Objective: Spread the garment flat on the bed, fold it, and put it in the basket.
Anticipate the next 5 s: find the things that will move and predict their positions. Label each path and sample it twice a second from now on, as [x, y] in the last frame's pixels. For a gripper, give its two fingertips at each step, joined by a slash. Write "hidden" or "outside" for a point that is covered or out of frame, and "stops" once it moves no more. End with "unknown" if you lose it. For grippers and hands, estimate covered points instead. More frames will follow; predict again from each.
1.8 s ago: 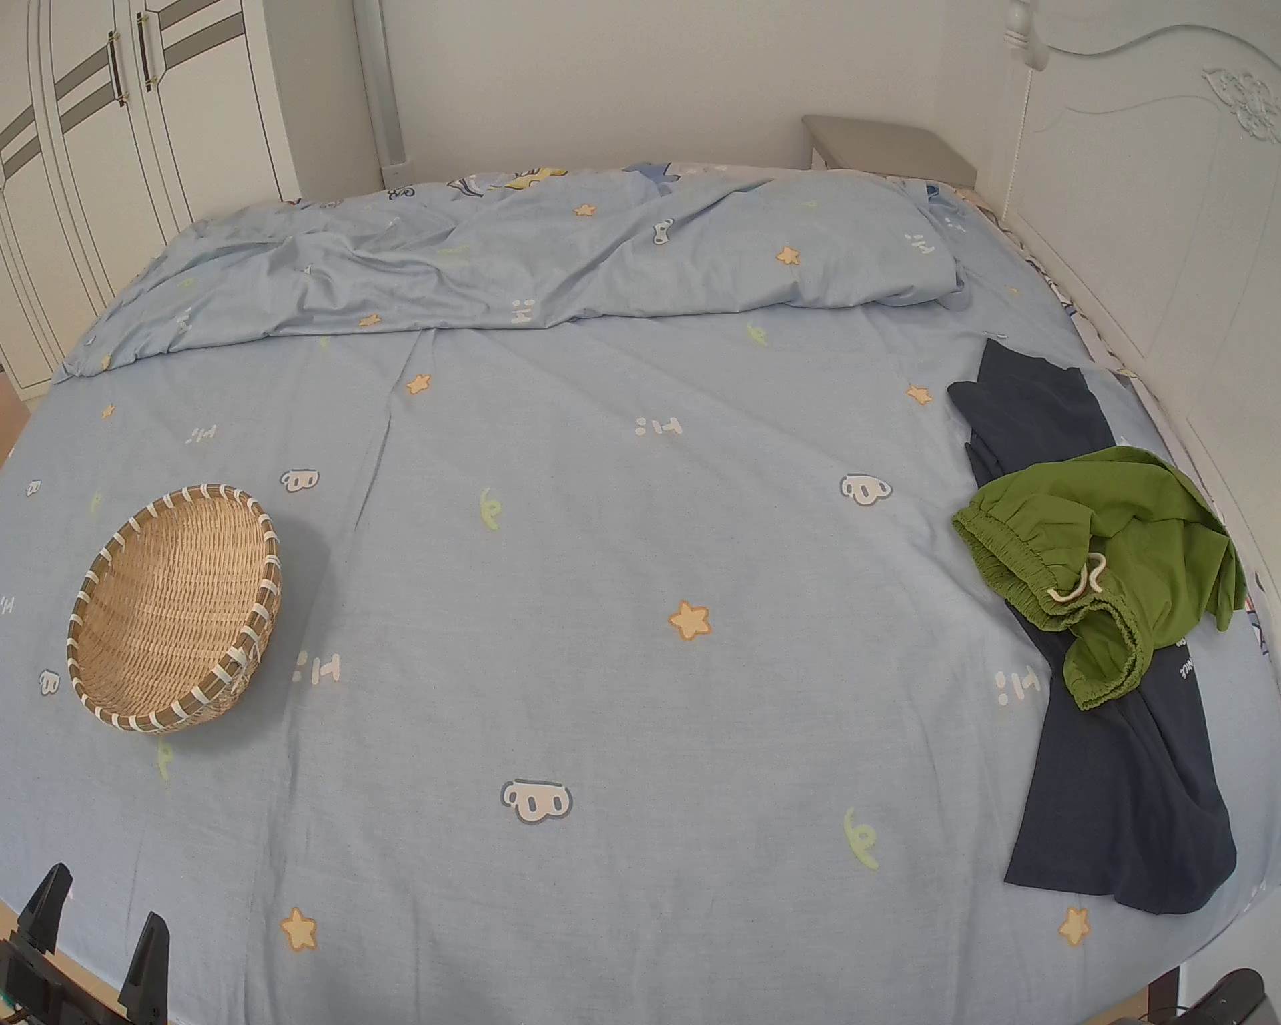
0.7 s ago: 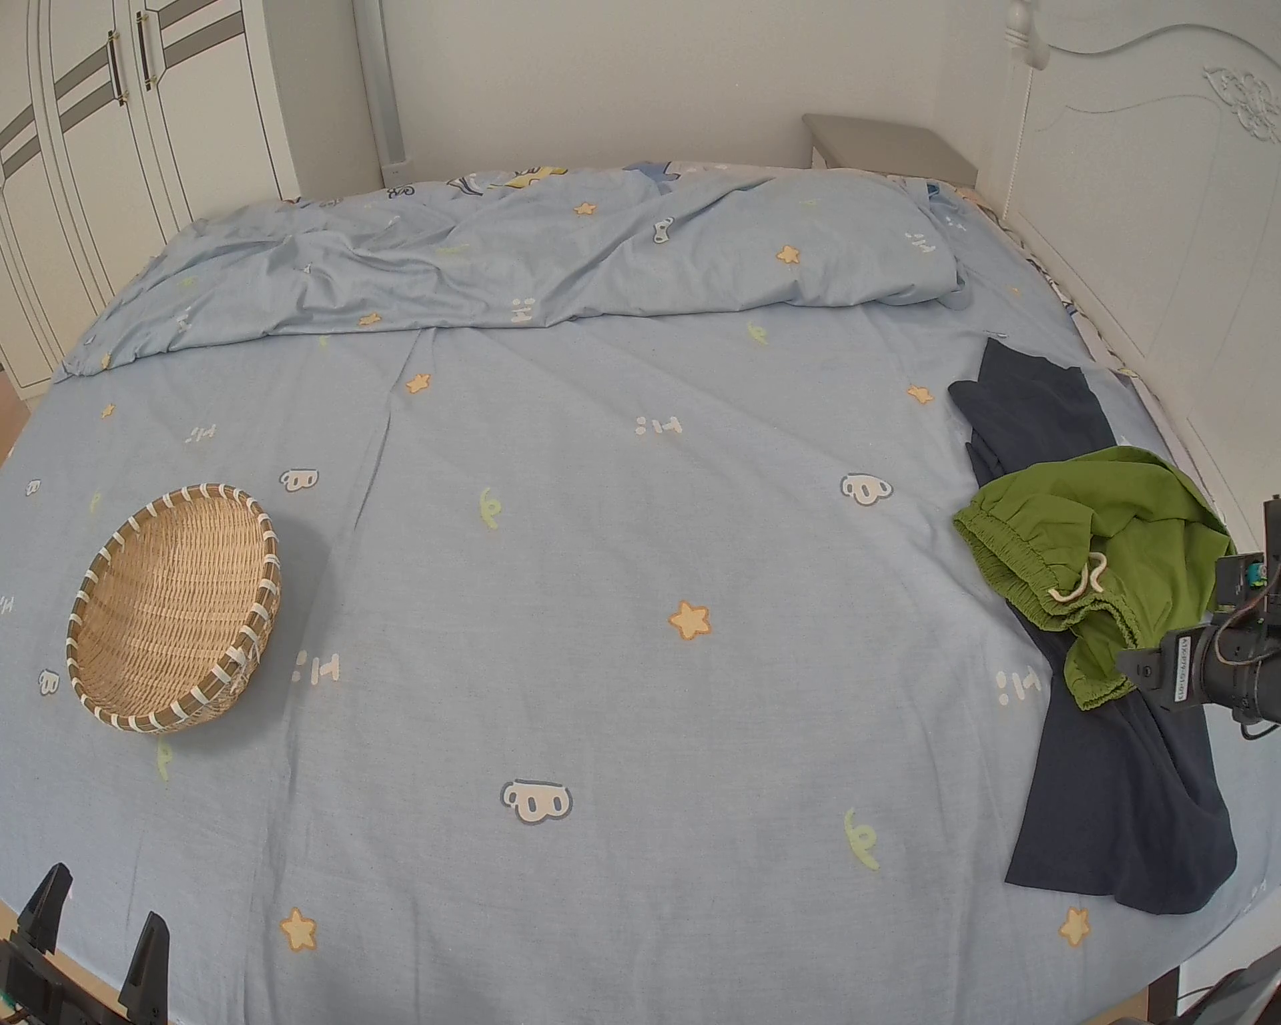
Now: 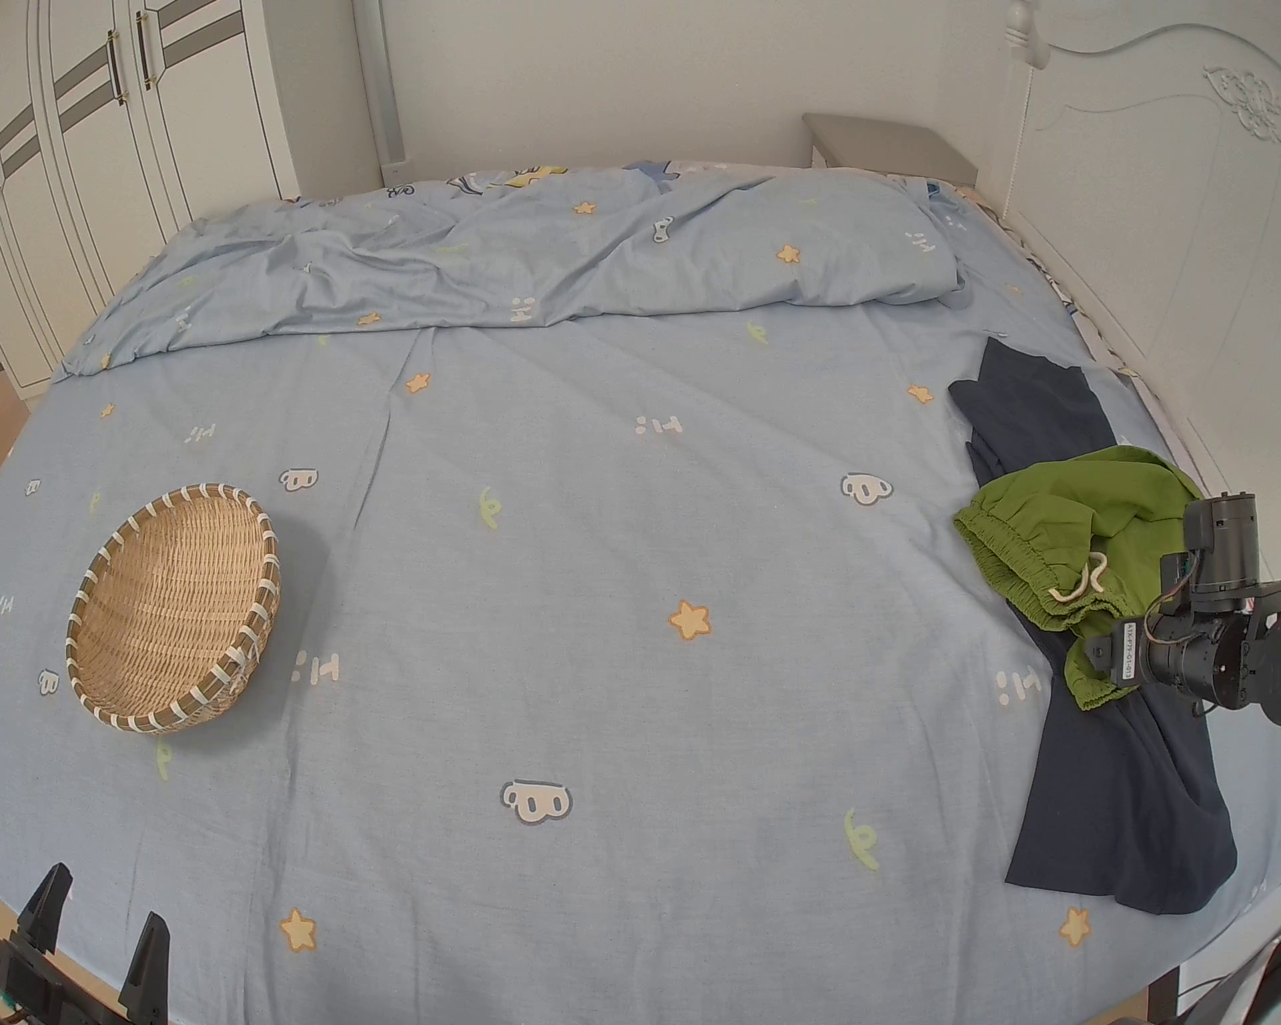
green drawstring shorts: [1107, 555] [1107, 555] [1105, 551] [1093, 577] [1003, 635] [891, 683] [782, 708] [747, 722] stops
robot's left gripper: [61, 860]/[151, 911] [61, 860]/[151, 911] [61, 860]/[151, 911] [61, 860]/[151, 911] [61, 860]/[150, 911] [61, 860]/[150, 911] [61, 860]/[151, 911] [61, 860]/[152, 913] [23, 806]/[99, 885] [193, 759]/[263, 849] [392, 802]/[460, 891]
robot's right gripper: [1084, 642]/[1168, 627] [1098, 627]/[1143, 621] [1101, 610]/[1111, 609] [1080, 604]/[1090, 605] [1017, 579]/[1027, 582] [763, 572]/[777, 575] [549, 599]/[566, 601] [473, 691]/[610, 688] [603, 642]/[734, 649] [908, 589]/[987, 609] [1005, 621]/[1068, 632]

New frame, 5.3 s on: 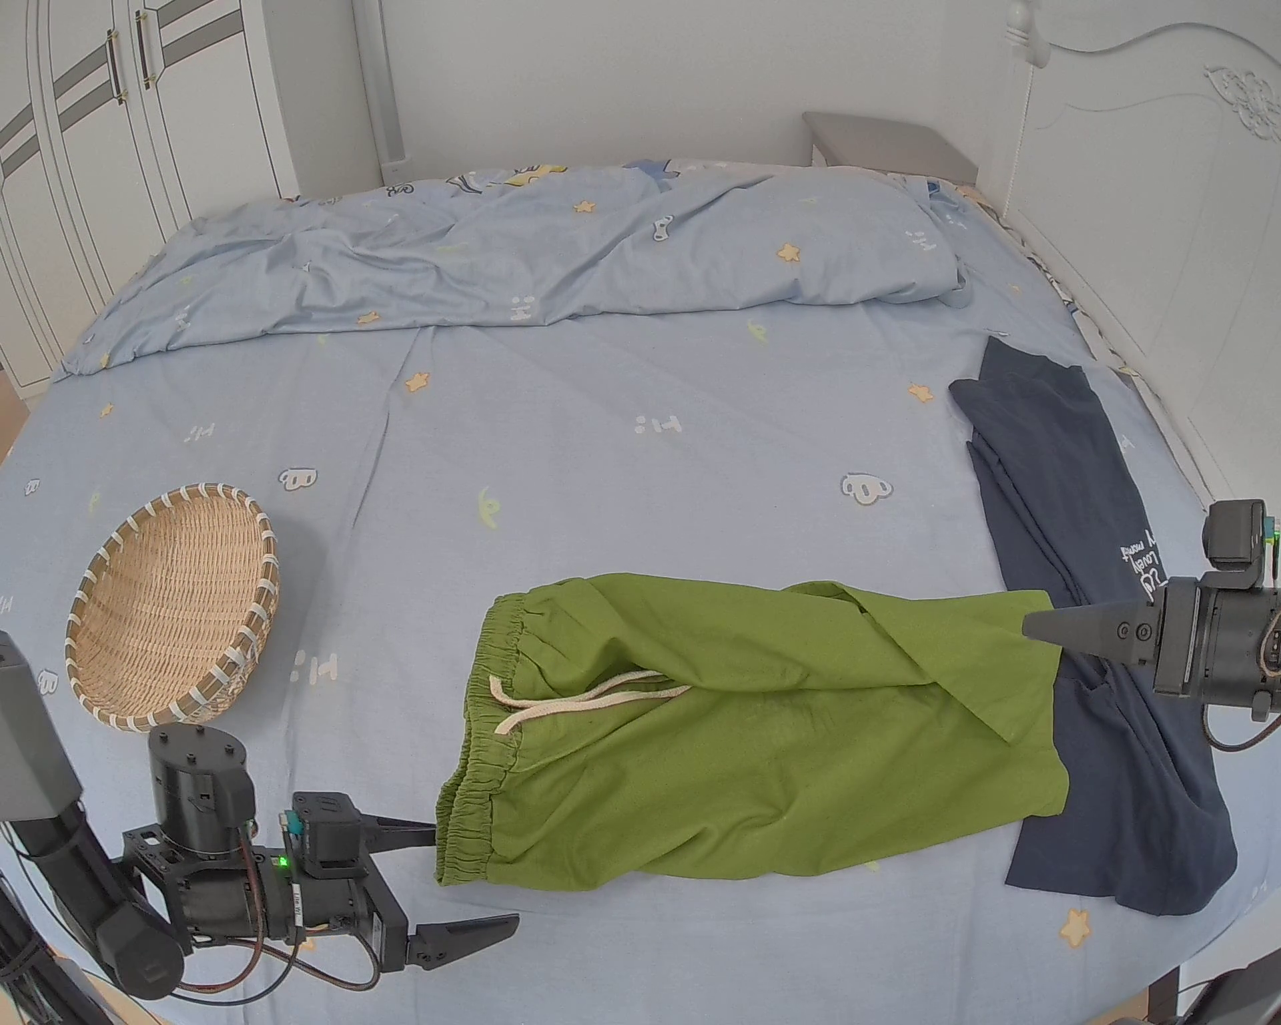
green drawstring shorts: [745, 727] [746, 728] [734, 728] [719, 727] [703, 728] [691, 729] [691, 729] [690, 729] [688, 731] [685, 738] [675, 774]
robot's left gripper: [440, 826]/[507, 913] [480, 880]/[488, 890] [473, 867]/[479, 872] [397, 826]/[403, 825] [313, 699]/[317, 695] [311, 697]/[314, 692] [308, 695]/[312, 690] [307, 693]/[311, 688] [308, 693]/[312, 688] [305, 690]/[308, 686] [292, 805]/[296, 802]
robot's right gripper: [1022, 625]/[1083, 635] [1027, 618]/[1086, 630] [1028, 620]/[1086, 631] [1021, 665]/[1075, 669] [1012, 795]/[1067, 787] [982, 888]/[1038, 866] [937, 876]/[987, 861] [900, 892]/[948, 878] [885, 878]/[928, 866] [909, 888]/[913, 887] [941, 918]/[945, 917]

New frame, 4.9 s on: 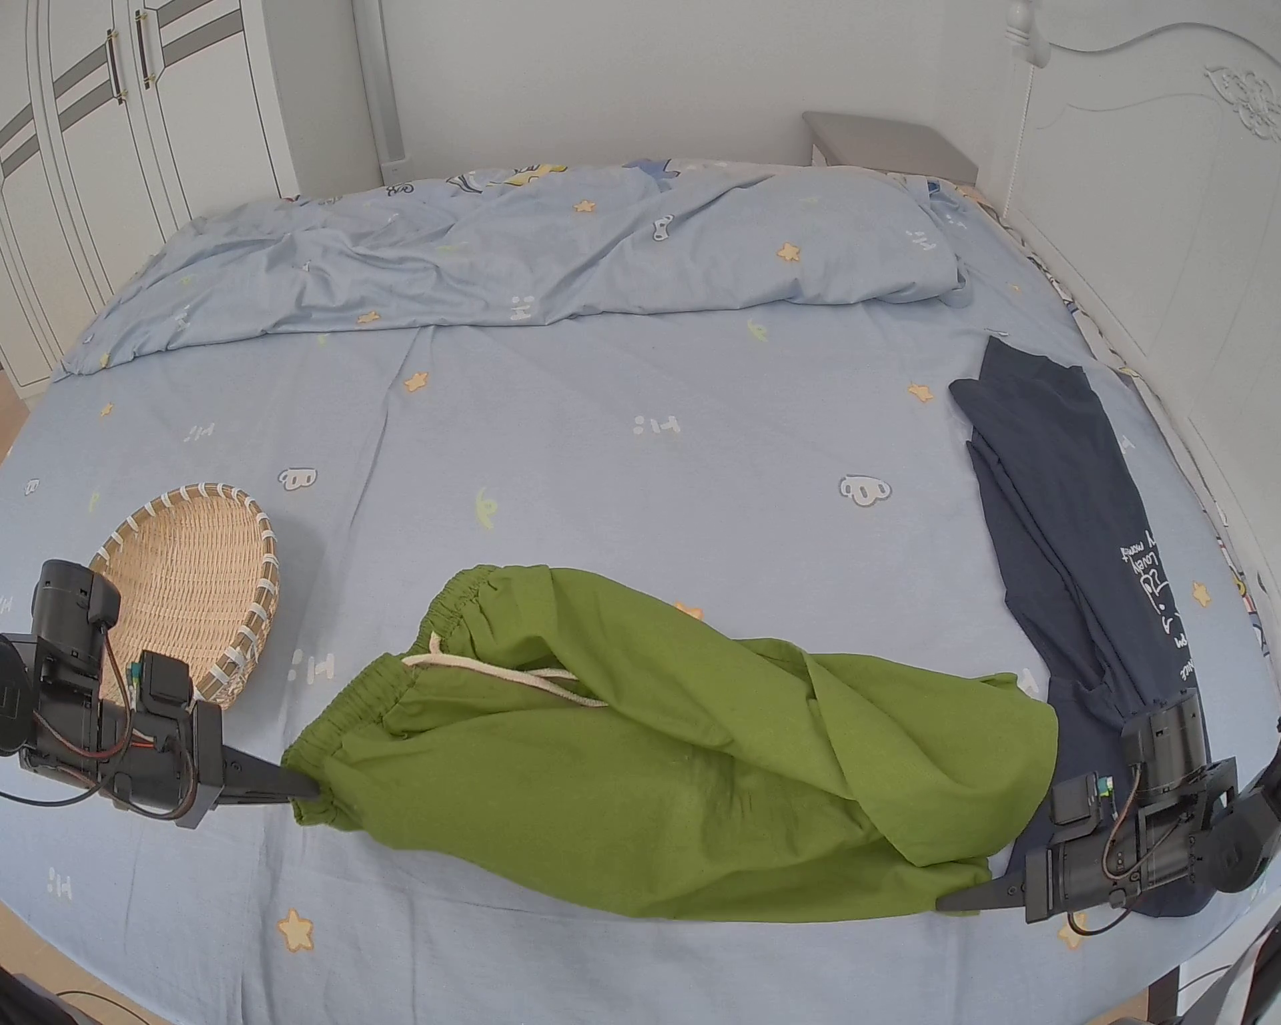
green drawstring shorts: [680, 761] [653, 827] [653, 852] [654, 855] [654, 855] [654, 855] [654, 855] [654, 855] [654, 854] [649, 843] [628, 810]
robot's left gripper: [304, 780]/[308, 776] [250, 878]/[254, 876] [280, 959]/[286, 959] [280, 980]/[323, 979] [251, 929]/[311, 916] [264, 743]/[323, 702] [370, 658]/[431, 605] [406, 656]/[467, 604] [451, 658]/[458, 652] [425, 624]/[430, 619] [329, 554]/[333, 548]
robot's right gripper: [932, 902]/[935, 901] [979, 949]/[982, 947] [983, 967]/[987, 964] [964, 983]/[987, 971] [969, 959]/[1014, 930] [1014, 773]/[1056, 748] [1016, 721]/[1054, 691] [1009, 737]/[1046, 700] stops

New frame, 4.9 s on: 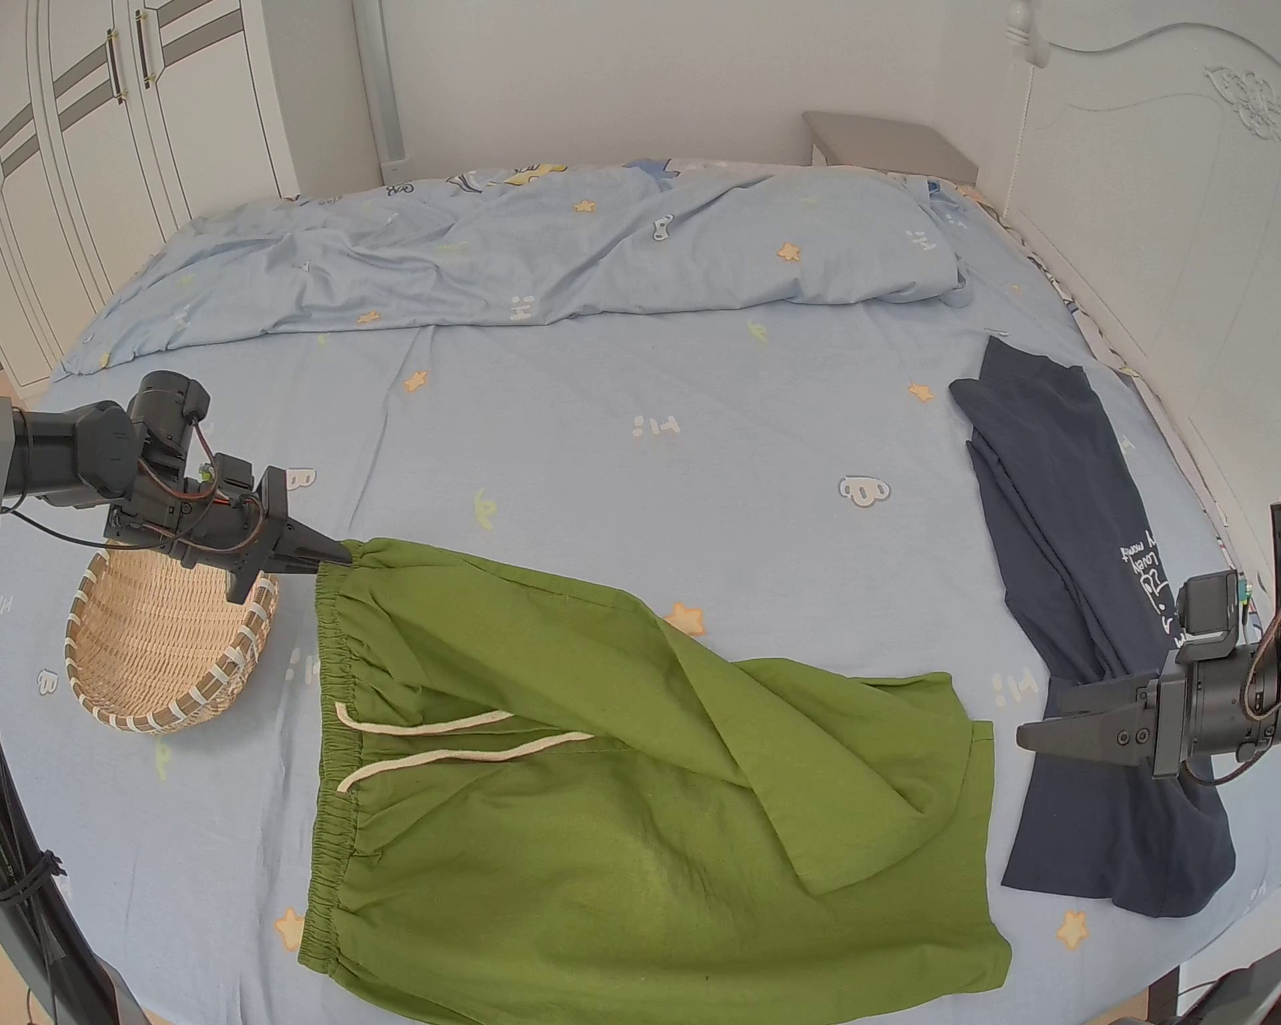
green drawstring shorts: [628, 811] [627, 809] [627, 809] [627, 809] [628, 807] [630, 806] [637, 792] [642, 779] [645, 762] [647, 732] [648, 721]
robot's left gripper: [338, 558]/[342, 551] [328, 555]/[332, 549] [329, 554]/[333, 548] [330, 555]/[334, 548] [330, 557]/[334, 550] [329, 557]/[333, 551] [326, 556]/[330, 550] [328, 556]/[332, 549] [327, 549]/[331, 543] [329, 513]/[333, 507] [330, 516]/[334, 511]
robot's right gripper: [1016, 735]/[1055, 698] [956, 813]/[1007, 770] [848, 920]/[906, 866] [806, 925]/[868, 880] [784, 901]/[848, 867] [813, 871]/[817, 870] [851, 717]/[855, 717] [882, 671]/[886, 672] [887, 566]/[891, 567] [882, 499]/[885, 500] [873, 455]/[876, 457]

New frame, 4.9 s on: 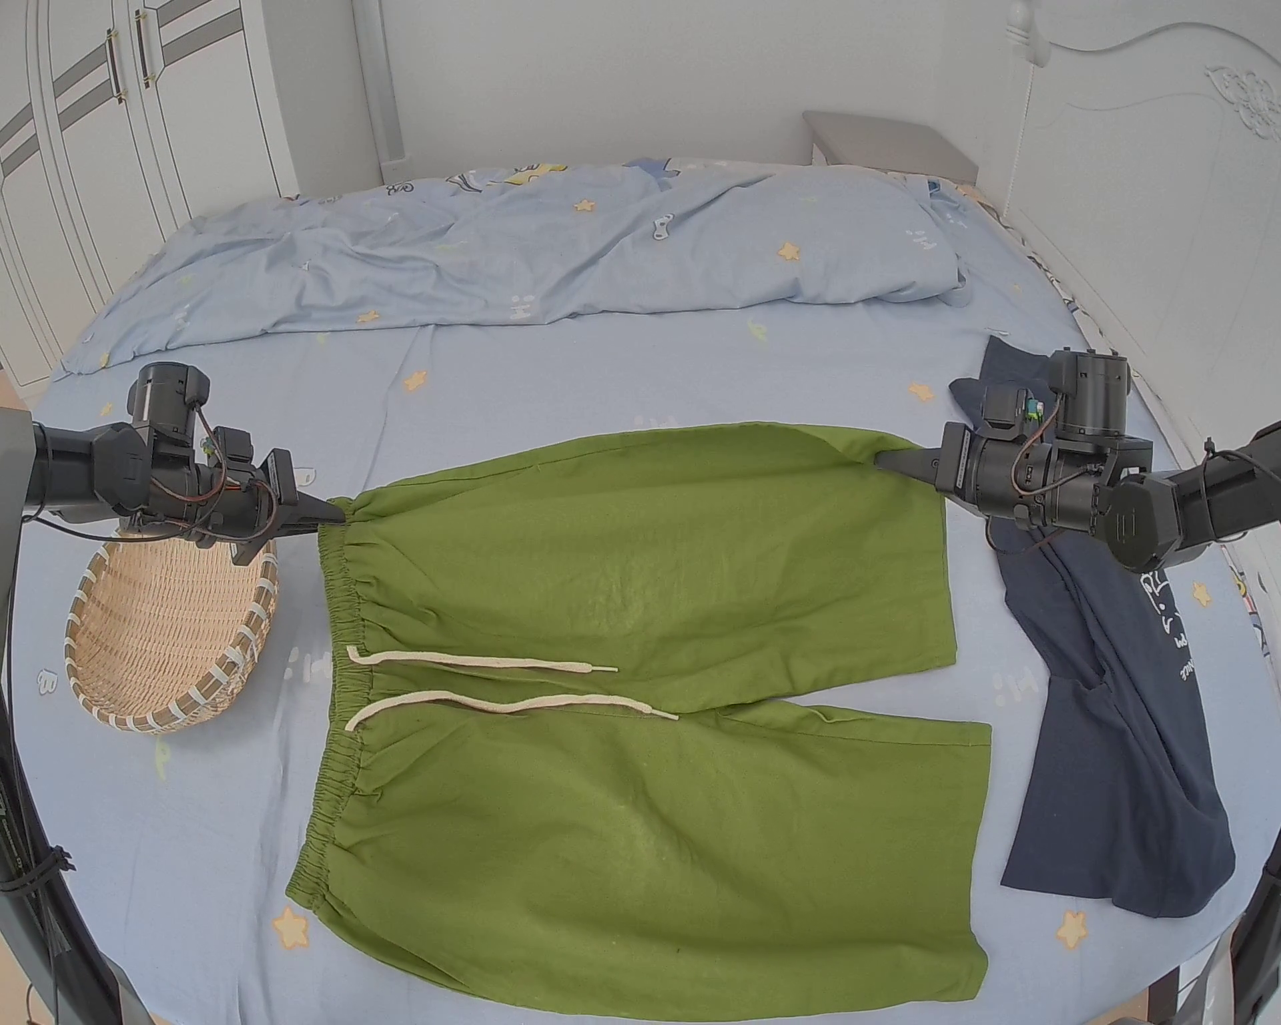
wicker basket: [174, 609] [168, 615] [162, 622] [156, 629] [160, 623] stops
robot's left gripper: [328, 516]/[333, 512] [346, 509]/[351, 504] [357, 517]/[369, 507] [331, 521]/[385, 478] [320, 566]/[376, 519] [305, 764]/[363, 737] [271, 822]/[327, 808] [297, 860]/[350, 848] [314, 854]/[331, 849] [314, 844]/[317, 843] [297, 828]/[300, 826]
robot's right gripper: [875, 460]/[879, 461] [866, 467]/[869, 468] [857, 487]/[868, 492] [843, 485]/[893, 511] [903, 513]/[951, 544] [957, 615]/[1003, 640] [976, 659]/[1020, 679] [976, 663]/[1020, 682] [977, 662]/[1021, 681] [972, 727]/[1019, 740] [946, 818]/[999, 811]

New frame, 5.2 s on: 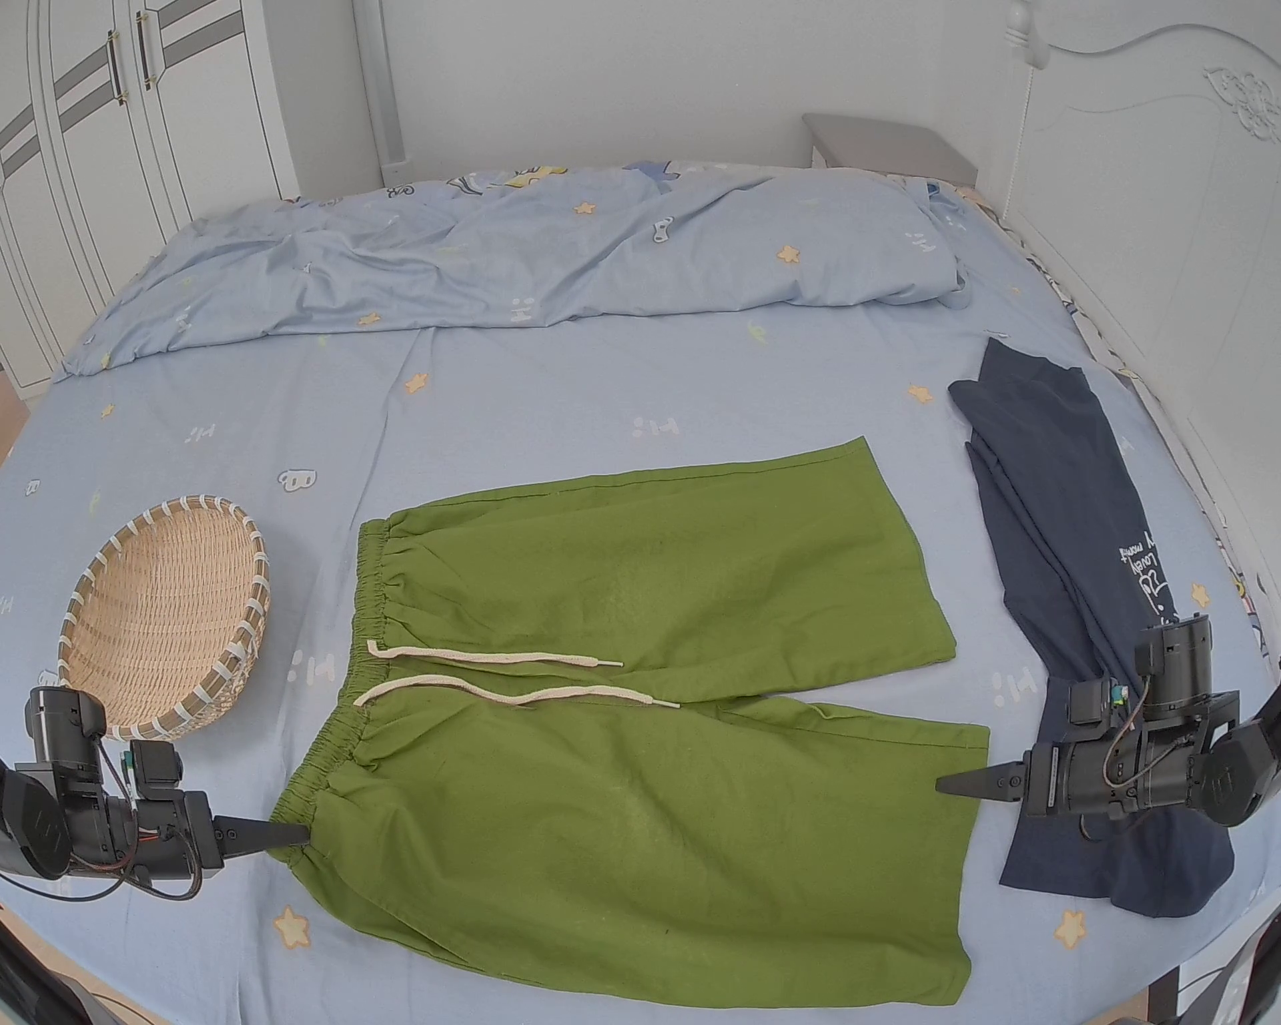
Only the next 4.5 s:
robot's left gripper: [296, 827]/[298, 825] [297, 831]/[300, 829] [299, 832]/[302, 831] [304, 840]/[307, 839] [306, 845]/[310, 844] [305, 846]/[308, 845] [305, 846]/[308, 846] [305, 848]/[308, 847] [306, 848]/[309, 847] [303, 866]/[306, 864]
robot's right gripper: [933, 784]/[985, 780] [921, 748]/[948, 752] [930, 674]/[934, 675] [913, 652]/[940, 660] [957, 693]/[1003, 713] [952, 850]/[987, 859] [925, 921]/[965, 909] [900, 920]/[939, 901] [915, 922]/[924, 918] [933, 945]/[936, 944]

